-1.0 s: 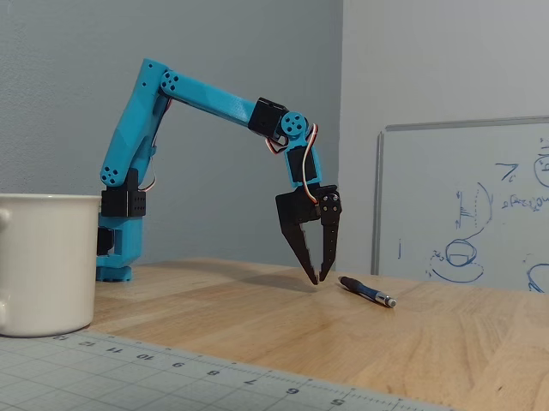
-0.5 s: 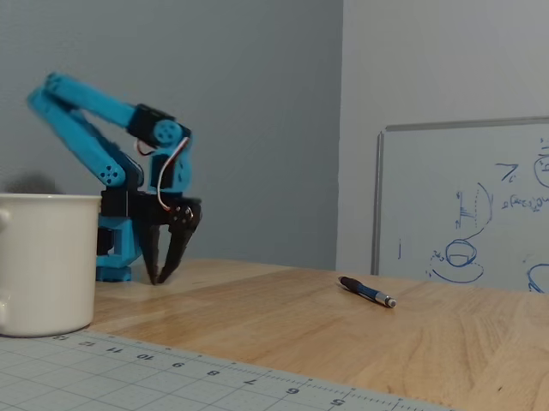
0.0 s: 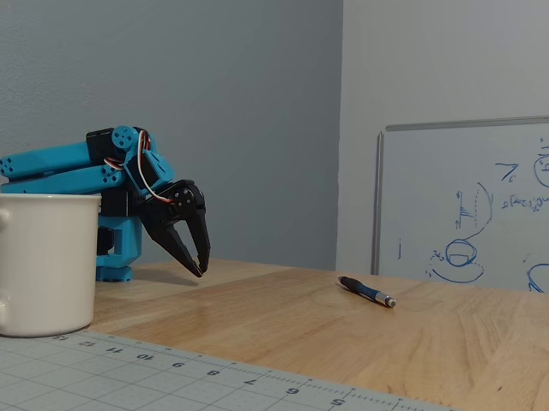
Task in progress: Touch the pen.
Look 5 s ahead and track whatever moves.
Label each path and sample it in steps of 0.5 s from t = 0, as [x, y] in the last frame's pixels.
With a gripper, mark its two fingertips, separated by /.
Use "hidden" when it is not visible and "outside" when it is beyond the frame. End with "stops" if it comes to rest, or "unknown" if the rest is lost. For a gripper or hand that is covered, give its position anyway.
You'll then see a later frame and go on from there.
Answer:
black robot gripper: [200, 276]/[204, 271] [200, 276]/[204, 271] [200, 276]/[204, 271] [200, 276]/[204, 271] [200, 276]/[204, 271] [200, 272]/[204, 268] [231, 266]/[235, 262] [283, 260]/[288, 255] [335, 253]/[340, 248] [351, 268]/[356, 264] [359, 279]/[364, 275]

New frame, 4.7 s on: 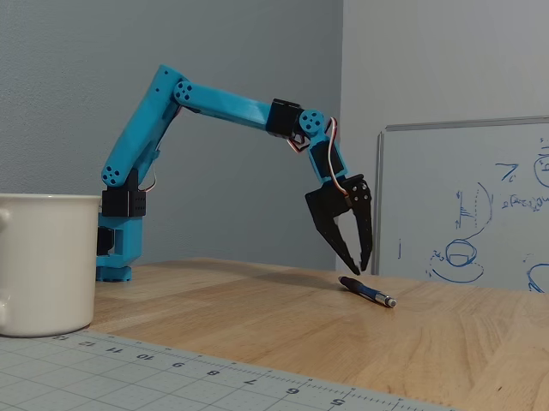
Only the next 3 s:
black robot gripper: [358, 274]/[363, 270] [359, 282]/[364, 278] [361, 289]/[365, 286] [365, 284]/[370, 280] [368, 280]/[373, 276] stops

